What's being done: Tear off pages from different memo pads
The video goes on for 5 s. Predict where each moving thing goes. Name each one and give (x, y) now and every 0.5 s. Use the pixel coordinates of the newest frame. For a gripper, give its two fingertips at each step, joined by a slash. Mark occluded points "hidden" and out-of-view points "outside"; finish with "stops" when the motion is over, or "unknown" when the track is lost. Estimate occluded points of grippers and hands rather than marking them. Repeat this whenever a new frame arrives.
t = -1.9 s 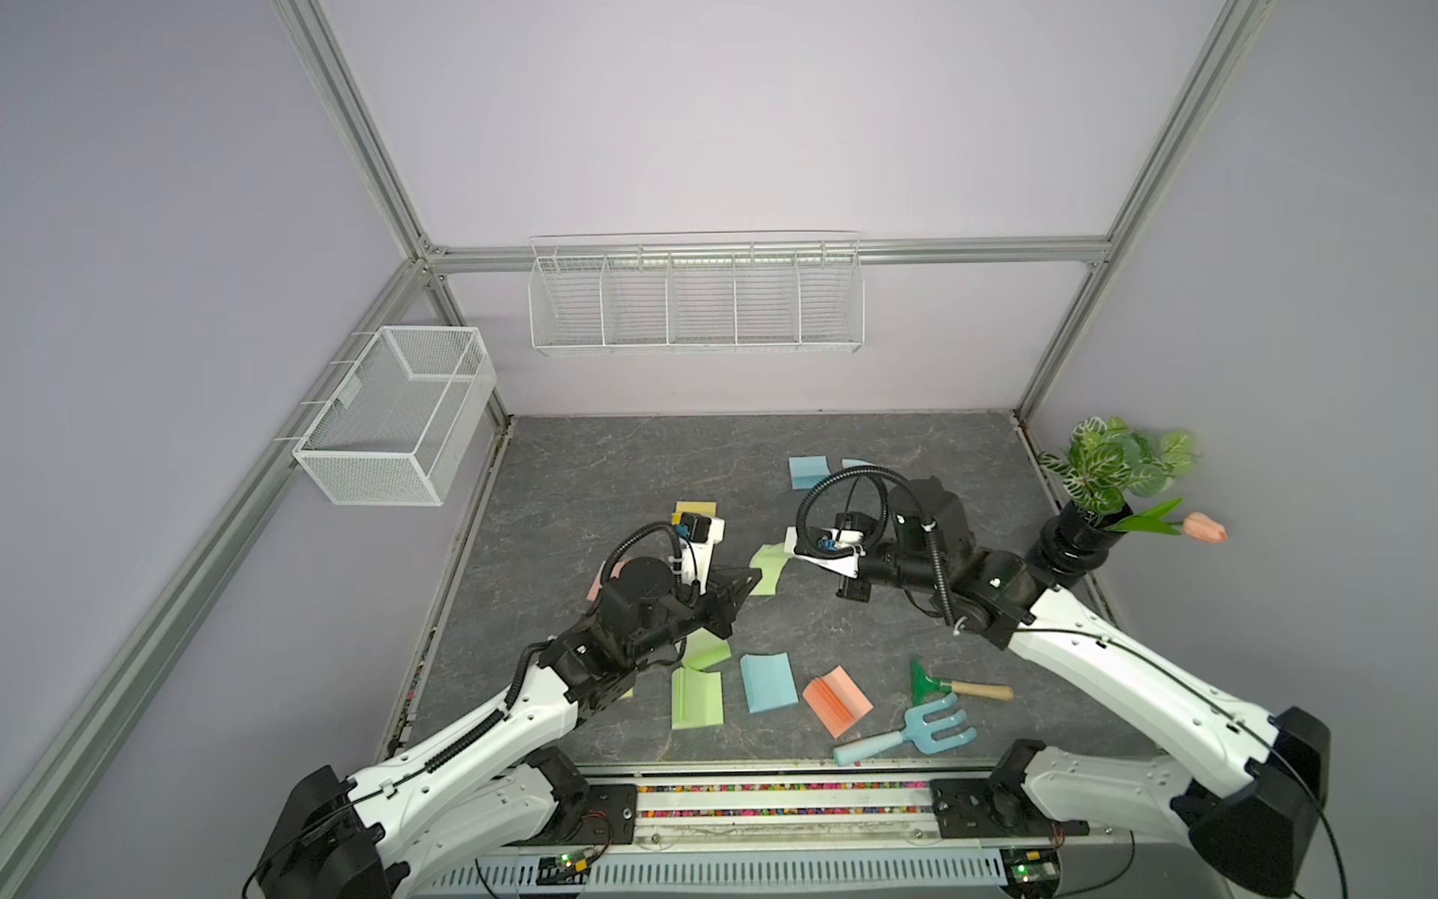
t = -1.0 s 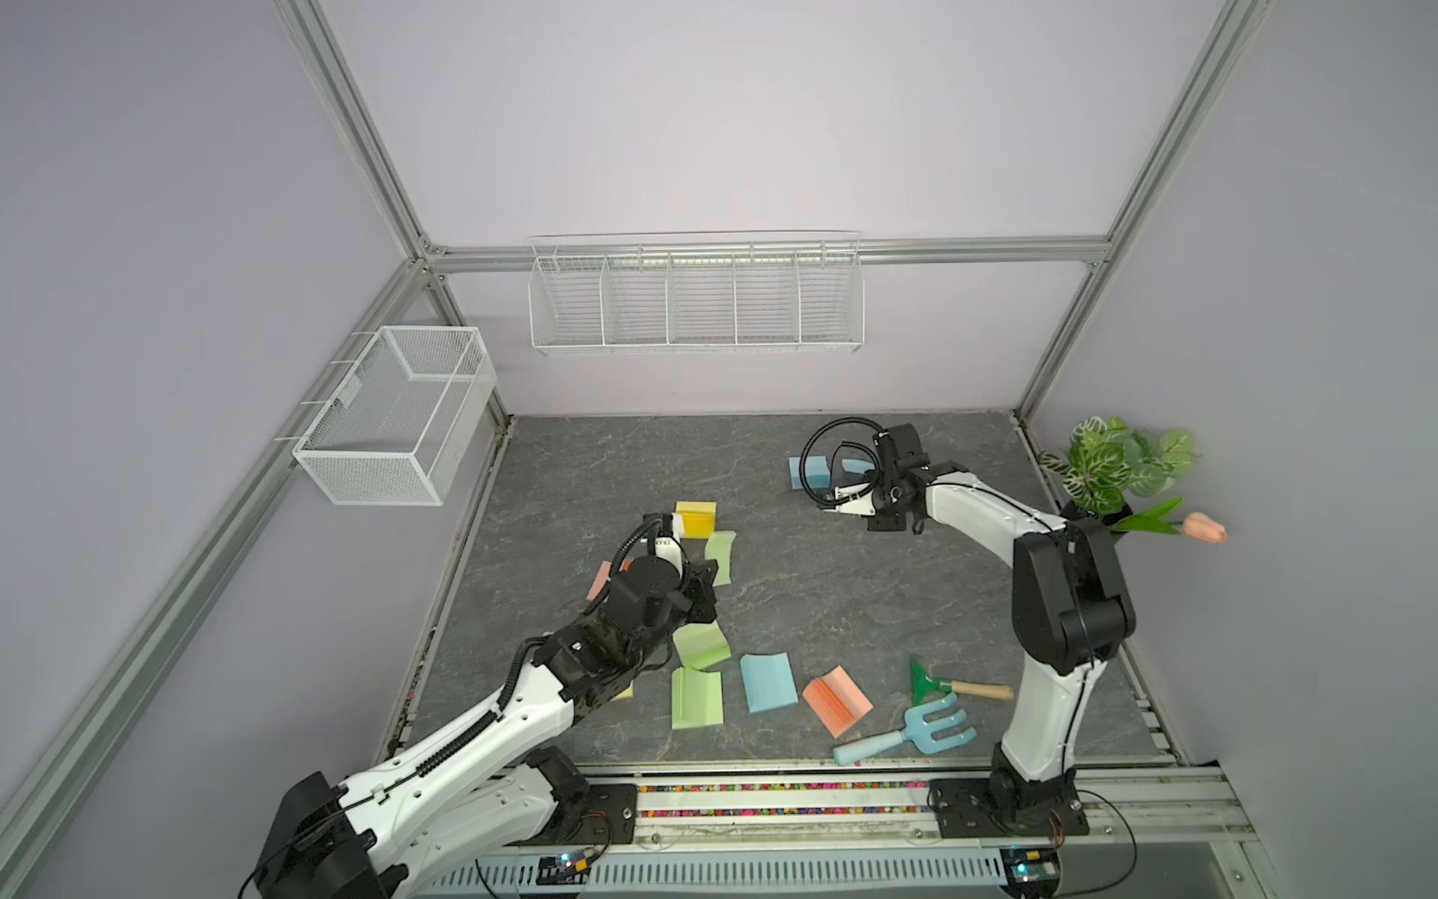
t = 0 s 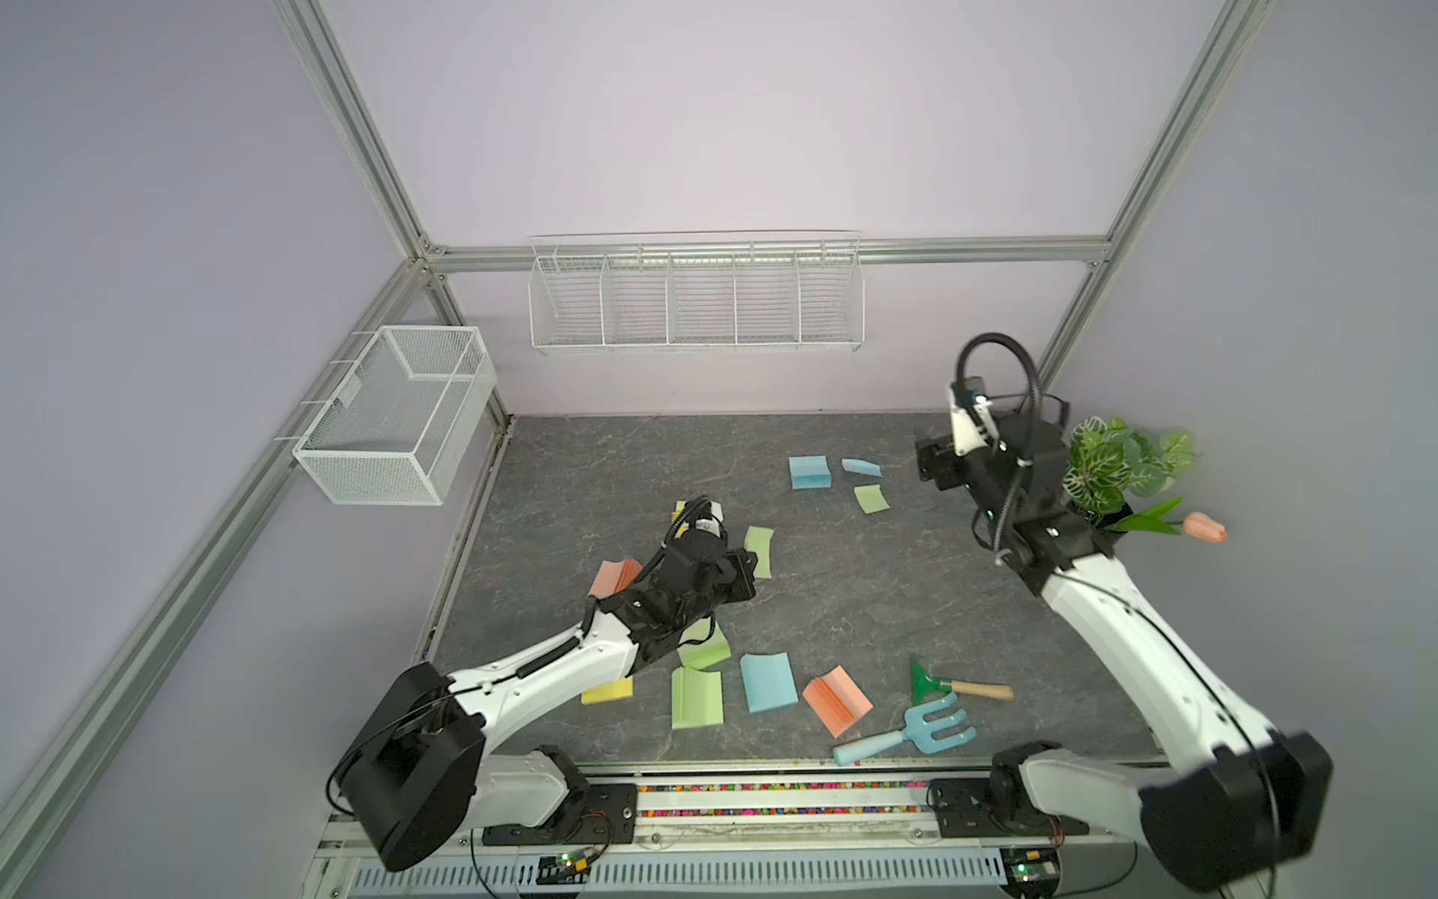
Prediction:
green memo pad: (757, 551) (820, 510) (834, 492) (824, 505) stops
orange memo pad: (836, 701) (836, 701) (836, 701) (836, 701) (836, 701) (839, 700) (846, 697) (838, 688) (823, 655) (791, 599) (788, 589)
orange memo page: (836, 701) (836, 701) (836, 701) (836, 701) (836, 701) (839, 700) (846, 697) (838, 688) (823, 655) (791, 599) (788, 589)
robot's left gripper: (750, 559)/(753, 558) (818, 517)/(820, 515) (832, 501)/(833, 499) (803, 518)/(821, 503) (734, 528)/(763, 518) (690, 572)/(722, 567) (689, 571)/(720, 567) (687, 572)/(719, 569) (686, 570)/(718, 567) (689, 574)/(720, 570) (719, 592)/(749, 590)
robot's right gripper: (916, 431)/(973, 414) (941, 552)/(989, 557) (961, 560)/(1007, 568) (954, 564)/(1003, 575) (882, 622)/(927, 616) (819, 710)/(860, 674) (829, 692)/(846, 676) (840, 678)/(841, 677) (818, 634)/(818, 632) (809, 619)/(791, 568) (839, 541)/(883, 501)

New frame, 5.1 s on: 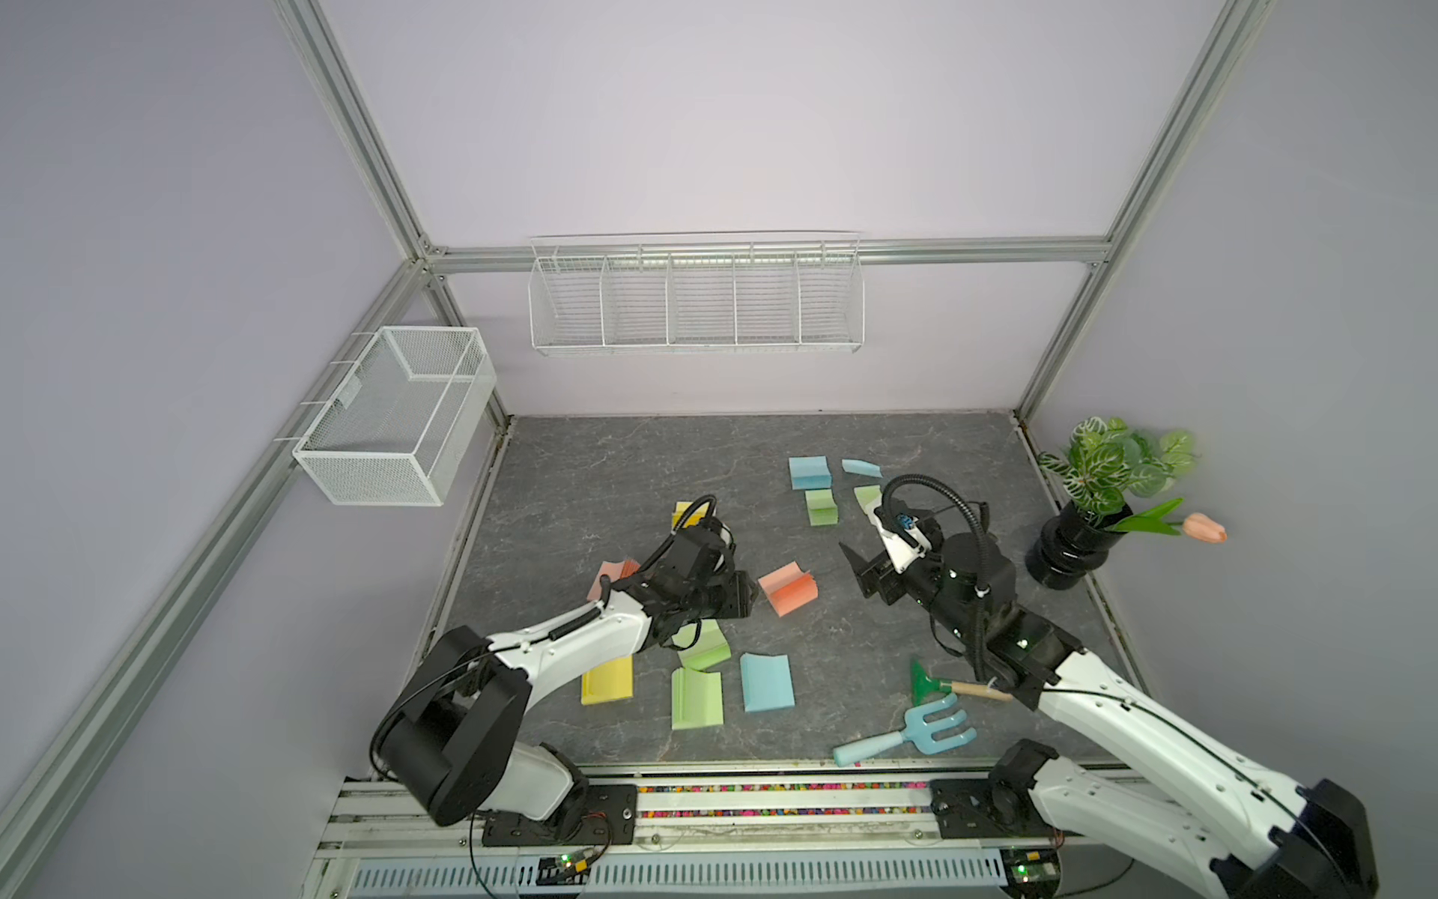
robot's left gripper: (728, 592)/(757, 591) (752, 588)/(781, 588) (750, 586)/(778, 587) (743, 585)/(772, 585) (740, 582)/(769, 583) (694, 557)/(728, 555) (679, 554)/(714, 550) (687, 560)/(722, 557) (722, 557)/(754, 562) (744, 563)/(772, 570) (754, 566)/(781, 575)
robot's right gripper: (841, 543)/(887, 509) (833, 569)/(877, 546) (822, 570)/(865, 547) (809, 579)/(850, 557) (792, 581)/(829, 556) (780, 590)/(809, 550) (782, 589)/(782, 585) (787, 566)/(787, 563) stops

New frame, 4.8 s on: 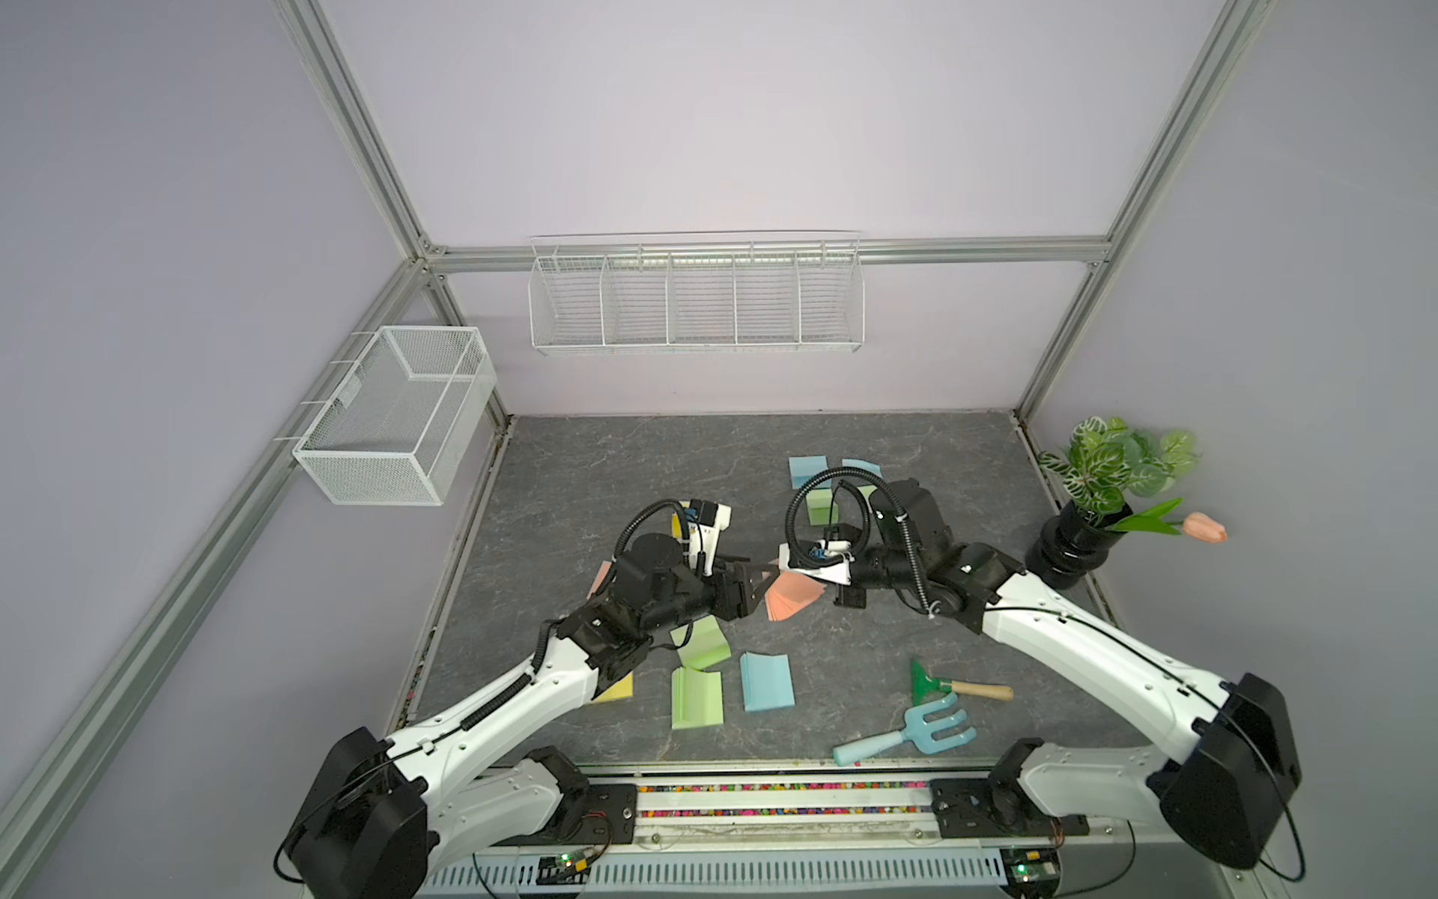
orange memo pad: (793, 593) (785, 586) (778, 579) (769, 576) (751, 571) (736, 563) (734, 560) (744, 560) (797, 551) (826, 543) (821, 542)
orange memo page: (793, 589) (787, 578) (781, 570) (781, 559) (798, 519) (834, 515) (874, 553) stops
robot's left gripper: (750, 563)/(777, 572) (759, 569)/(784, 579) (763, 572)/(770, 574) (754, 568)/(758, 569) (734, 569)/(738, 569) (716, 560)/(721, 560) (714, 557)/(718, 557) (727, 559)/(731, 559) (802, 547)/(805, 546) (812, 544)/(815, 543) (806, 536)/(816, 533)
robot's right gripper: (789, 569)/(789, 566) (789, 563)/(789, 560) (789, 565)/(789, 562) (797, 549)/(798, 547) (803, 534)/(804, 531) (852, 522)/(852, 514) (873, 532)/(871, 519) (880, 526)/(898, 489) (914, 537)/(967, 531) (917, 561)/(964, 560) (922, 559)/(968, 558)

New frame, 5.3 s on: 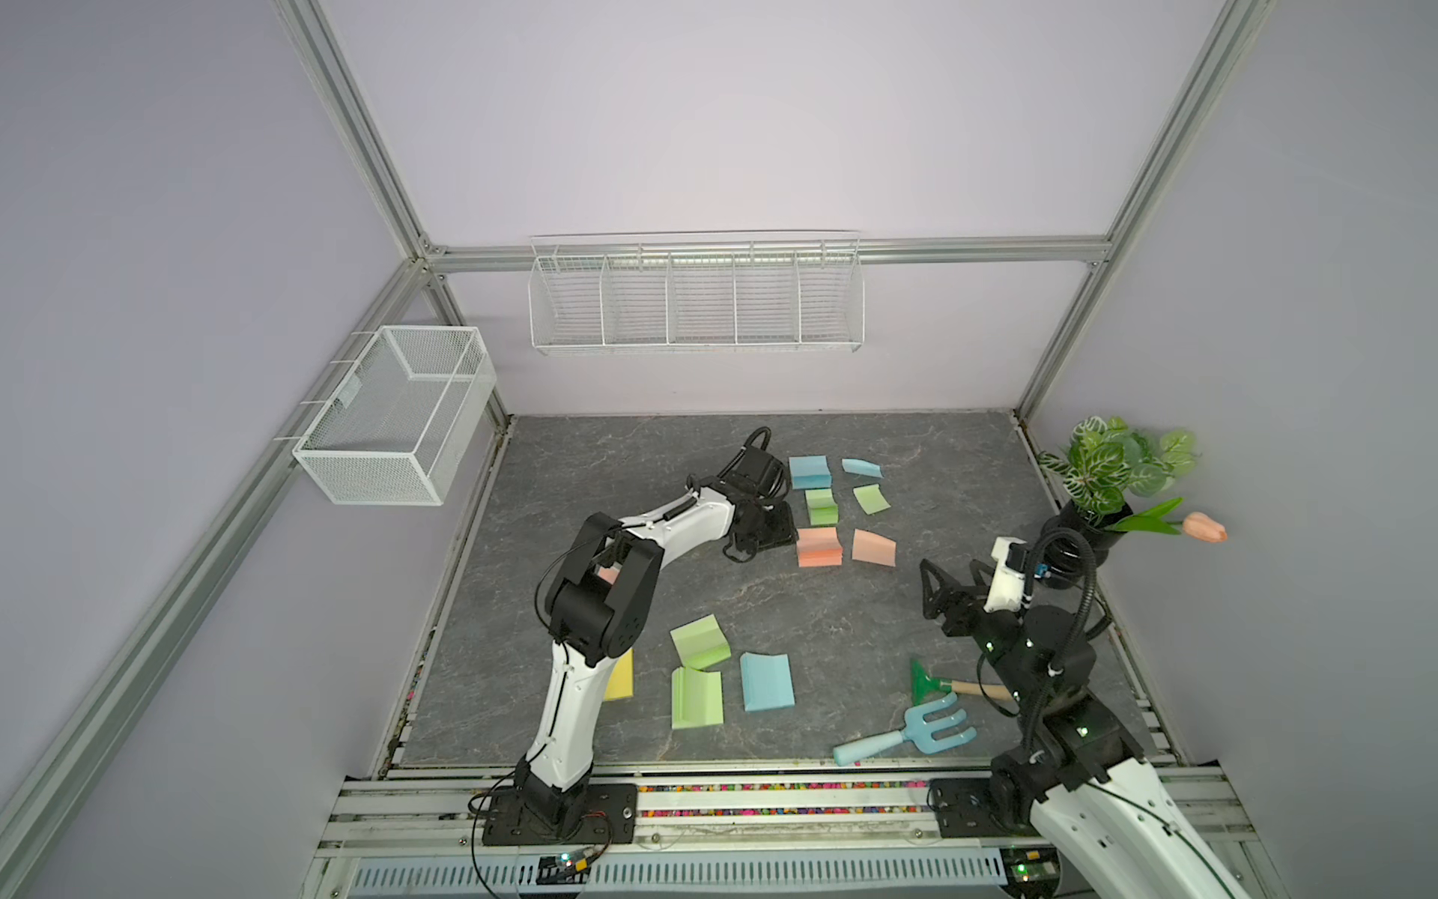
robot's left gripper: (776, 543)/(800, 537) (692, 540)/(725, 537) (659, 553)/(698, 548) (636, 555)/(675, 548) (633, 557)/(672, 548) (632, 558)/(670, 548) (638, 565)/(676, 555) (639, 564)/(677, 554) (647, 567)/(684, 558) (702, 588)/(731, 582) (731, 627)/(762, 629)
robot's right gripper: (923, 562)/(970, 563) (854, 593)/(900, 576) (809, 675)/(846, 638) (799, 721)/(829, 676) (792, 716)/(824, 673) (794, 690)/(828, 651) (790, 668)/(827, 633) (746, 697)/(779, 655) (787, 680)/(820, 642) (801, 655)/(838, 620) (802, 658)/(841, 628)

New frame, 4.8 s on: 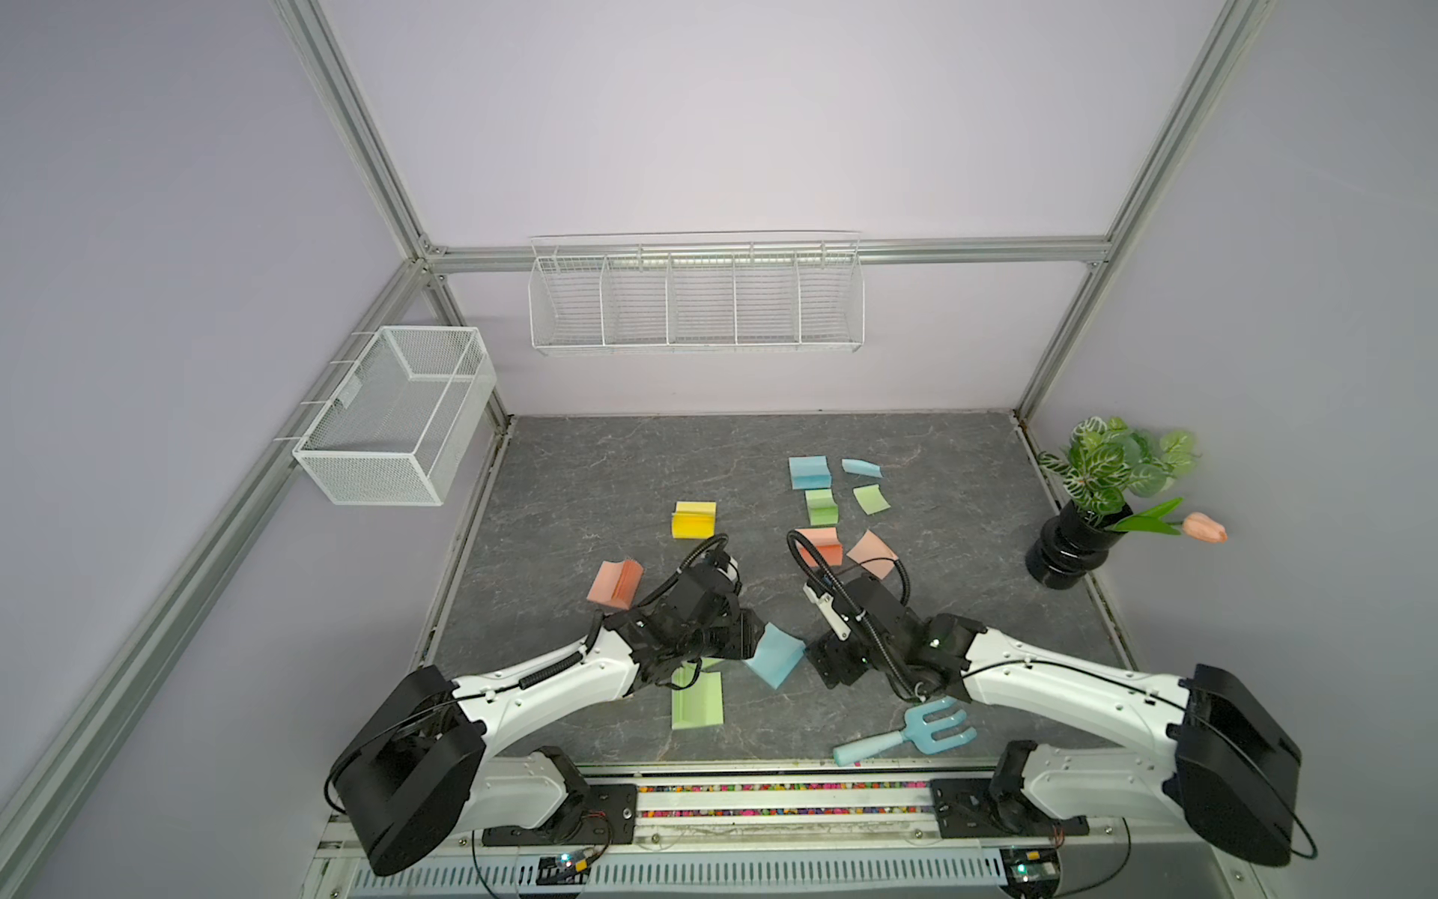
blue memo pad: (775, 656) (773, 656) (771, 656) (771, 656) (771, 656) (770, 656) (766, 654) (764, 655) (764, 655) (762, 630) (783, 636)
blue memo page: (775, 656) (773, 656) (771, 656) (771, 656) (771, 656) (770, 656) (766, 654) (764, 655) (764, 655) (762, 630) (784, 631)
robot's left gripper: (732, 627)/(762, 629) (732, 624)/(762, 626) (729, 621)/(760, 623) (727, 619)/(758, 621) (726, 619)/(757, 621) (722, 627)/(753, 628) (702, 630)/(734, 629) (691, 645)/(720, 643) (691, 650)/(719, 647) (695, 645)/(727, 644) (726, 621)/(767, 632)
robot's right gripper: (806, 653)/(846, 621) (799, 661)/(837, 632) (792, 657)/(830, 628) (793, 655)/(833, 627) (795, 660)/(834, 632) (790, 656)/(829, 627) (778, 647)/(807, 605) (769, 666)/(776, 620) (767, 657)/(765, 636) (775, 623)/(775, 620) (785, 610)/(785, 608)

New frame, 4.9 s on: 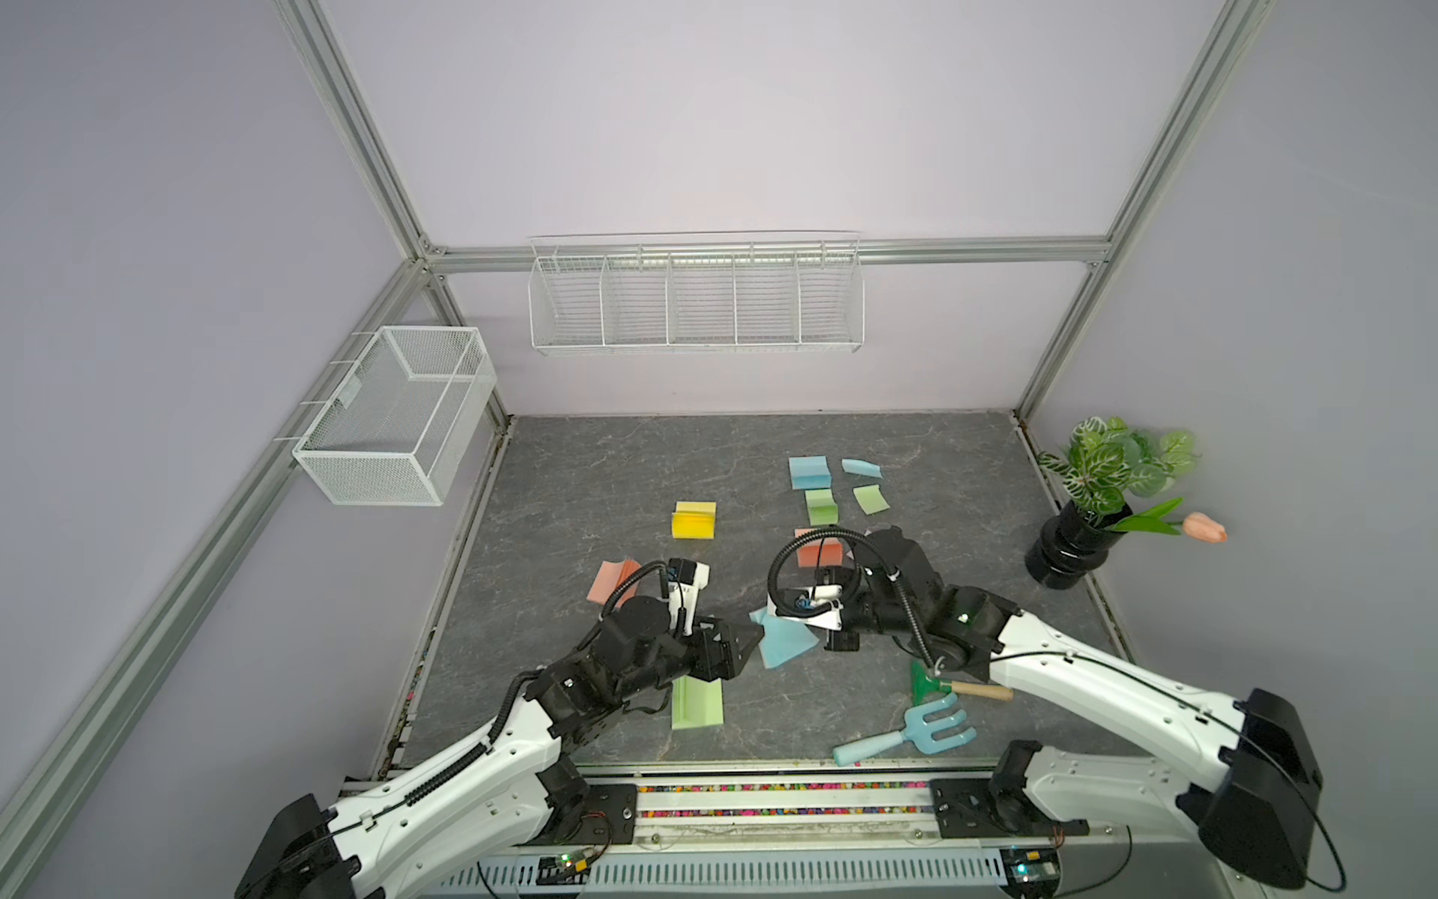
blue memo pad: (784, 636) (780, 638) (777, 616) (753, 609) (710, 609) (708, 609) (708, 609) (706, 609) (697, 605) stops
blue memo page: (784, 632) (782, 629) (780, 605) (804, 555) (865, 548) (878, 542) (882, 541) (881, 542) (881, 542) (883, 538) (896, 533)
robot's left gripper: (723, 624)/(761, 632) (740, 618)/(774, 630) (763, 624)/(764, 624) (738, 620)/(742, 620) (699, 619)/(704, 619) (696, 620)/(701, 621) (696, 620)/(701, 621) (696, 621)/(701, 621) (684, 619)/(689, 619) stops
robot's right gripper: (783, 607)/(783, 605) (787, 621)/(787, 618) (794, 610)/(794, 607) (816, 572)/(817, 570) (870, 559)/(872, 552) (883, 588)/(884, 568) (905, 521)/(930, 490) (901, 523)/(936, 521) (894, 534)/(916, 539) (895, 537)/(903, 540) (908, 524)/(909, 524)

